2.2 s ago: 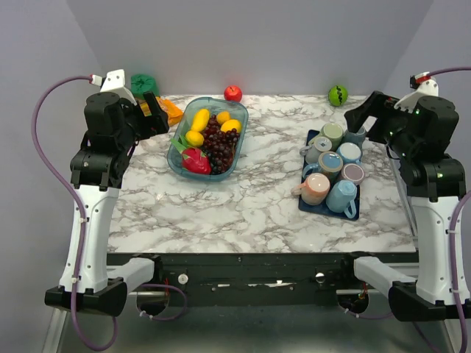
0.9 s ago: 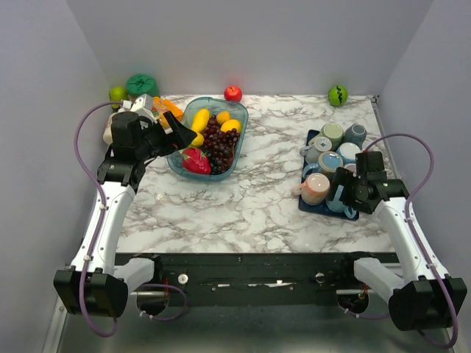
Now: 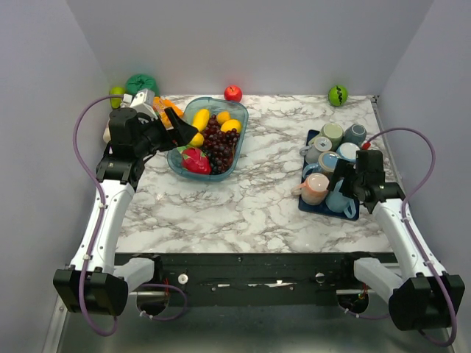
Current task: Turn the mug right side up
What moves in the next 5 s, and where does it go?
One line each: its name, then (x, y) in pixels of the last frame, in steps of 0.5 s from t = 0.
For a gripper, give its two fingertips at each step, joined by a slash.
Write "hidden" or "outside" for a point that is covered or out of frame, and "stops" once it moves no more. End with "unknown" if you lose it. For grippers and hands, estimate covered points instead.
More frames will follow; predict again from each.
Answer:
peach pink mug: (314, 189) (314, 189) (314, 189) (314, 189) (315, 189) (316, 191) (312, 185) (297, 126) (299, 107) (301, 88) (302, 79)
robot's left gripper: (177, 133)/(196, 129) (207, 144)/(225, 148) (273, 177)/(285, 191) (292, 181)/(300, 195) (298, 184)/(302, 193) (302, 188)/(303, 191) (298, 189)/(299, 192) (286, 140)/(288, 141) (289, 102)/(290, 102) (291, 99)/(292, 99) (294, 102)/(295, 102)
robot's right gripper: (331, 185)/(355, 193) (331, 184)/(352, 197) (335, 176)/(356, 192) (334, 175)/(355, 190) (334, 174)/(356, 189) (335, 176)/(356, 191) (332, 170)/(354, 183) (333, 147)/(352, 156) (297, 141)/(307, 138) (293, 118)/(300, 113) (293, 107)/(295, 106)

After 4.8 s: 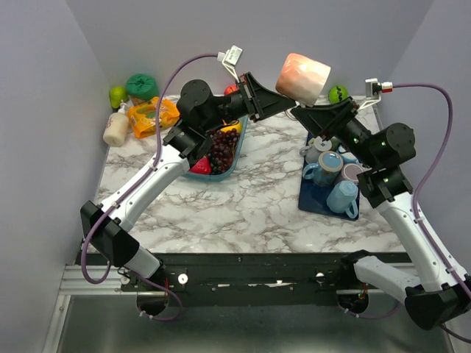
peach pink mug: (302, 79) (300, 79) (289, 89) (274, 101) (264, 112) (261, 123) hidden (258, 132) stops
robot's left gripper: (294, 101)/(295, 101) (293, 101)/(294, 101) (285, 111)/(294, 115) (227, 118)/(252, 121) (193, 132)/(221, 134) (192, 133)/(220, 138) (193, 138)/(221, 143) (203, 135)/(229, 143) (248, 146)/(266, 163) (294, 157)/(307, 175) (300, 159)/(311, 177)
robot's right gripper: (293, 108)/(297, 106) (292, 107)/(292, 107) (294, 112)/(294, 112) (281, 108)/(281, 108) (265, 133)/(265, 133) (260, 140)/(260, 140) (254, 145)/(265, 144) (258, 133)/(278, 134) (303, 135)/(327, 139) (330, 148)/(353, 150) (335, 158)/(358, 161)

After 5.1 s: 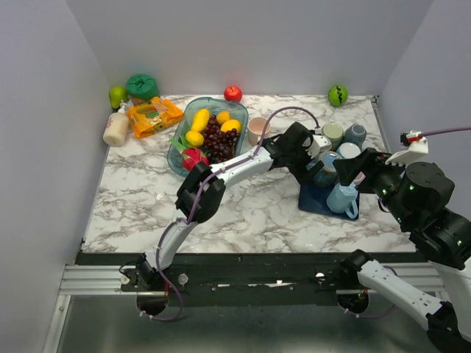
blue butterfly mug: (325, 168) (325, 168) (327, 170) (327, 170) (327, 171) (326, 169) (319, 143) (303, 96) (287, 88) (287, 83) (287, 79)
robot's left gripper: (299, 164)/(310, 180) (309, 171)/(316, 181) (314, 170)/(320, 179) (315, 169)/(320, 177) (316, 171)/(317, 174) (313, 171)/(315, 174) (307, 143)/(310, 145) (285, 104)/(289, 106) (270, 102)/(274, 103) stops
robot's right gripper: (335, 160)/(358, 163) (340, 163)/(362, 168) (343, 166)/(365, 172) (344, 168)/(366, 174) (344, 168)/(365, 175) (345, 166)/(366, 173) (339, 163)/(359, 172) (297, 145)/(314, 148) (279, 127)/(287, 118) (275, 117)/(276, 112) (279, 108)/(277, 104)

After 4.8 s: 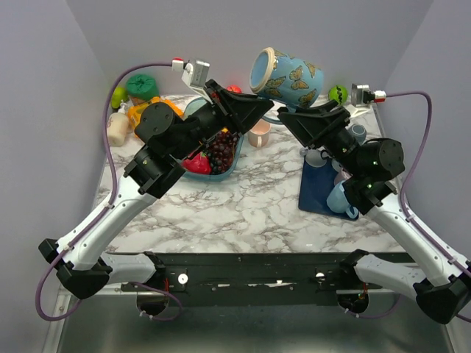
blue butterfly mug: (287, 80) (288, 78) (295, 78) (290, 99) (284, 121) hidden hidden hidden (286, 132) stops
robot's left gripper: (269, 98)/(272, 100) (271, 98)/(273, 100) (252, 102)/(271, 115) (229, 125)/(254, 136) (224, 127)/(250, 138) (223, 128)/(249, 140) (228, 131)/(253, 142) (229, 130)/(254, 142) (237, 133)/(260, 145) (251, 144)/(271, 158) (255, 149)/(274, 163)
robot's right gripper: (280, 112)/(279, 107) (277, 105)/(276, 104) (285, 103)/(287, 103) (291, 114)/(296, 115) (286, 132)/(291, 132) (283, 139)/(287, 139) (286, 139)/(290, 139) (281, 144)/(291, 144) (281, 132)/(302, 135) (329, 170)/(352, 180) (342, 184)/(364, 200)

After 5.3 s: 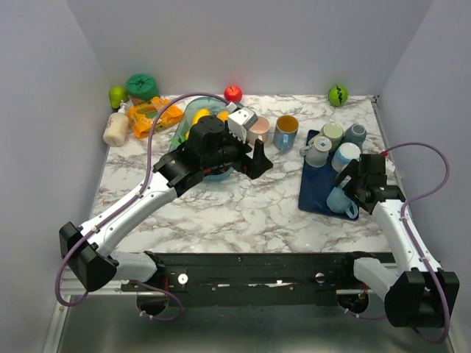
light blue faceted mug: (342, 198) (333, 193) (331, 191) (330, 189) (327, 178) (323, 161) (318, 141) (313, 113) (314, 100) (320, 100) (323, 104)
robot's left gripper: (254, 150)/(272, 165) (251, 154)/(269, 168) (250, 154)/(269, 168) (249, 156)/(267, 170) (248, 156)/(267, 170) (248, 156)/(267, 170) (257, 151)/(275, 164) (282, 135)/(289, 143) (298, 124)/(299, 124) (305, 120)/(305, 120) (309, 120)/(309, 120)
robot's right gripper: (337, 183)/(357, 199) (325, 180)/(342, 195) (316, 189)/(334, 199) (324, 193)/(334, 198) (326, 193)/(328, 194) (324, 182)/(326, 183) (312, 150)/(314, 151) (309, 127)/(310, 126) (310, 122)/(310, 121) (313, 123)/(313, 123) (314, 126)/(314, 125)

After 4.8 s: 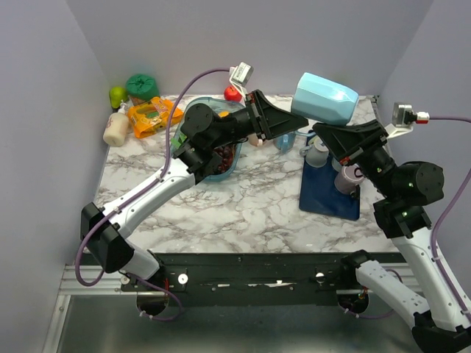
light blue faceted mug: (324, 101) (322, 108) (298, 125) (274, 141) (253, 156) hidden (253, 152) stops
robot's left gripper: (308, 119)/(308, 119) (304, 124)/(305, 124) (270, 138)/(271, 139) (250, 164)/(251, 164) (248, 164)/(248, 164) (246, 160)/(247, 160) (241, 158)/(249, 161) (236, 143)/(254, 148) stops
robot's right gripper: (313, 125)/(313, 125) (307, 132)/(311, 129) (315, 151)/(327, 159) (329, 163)/(343, 176) (326, 165)/(341, 178) (324, 168)/(340, 181) (324, 178)/(347, 190) (339, 183)/(363, 193) (337, 185)/(361, 191) (331, 185)/(348, 189) (336, 188)/(343, 189)

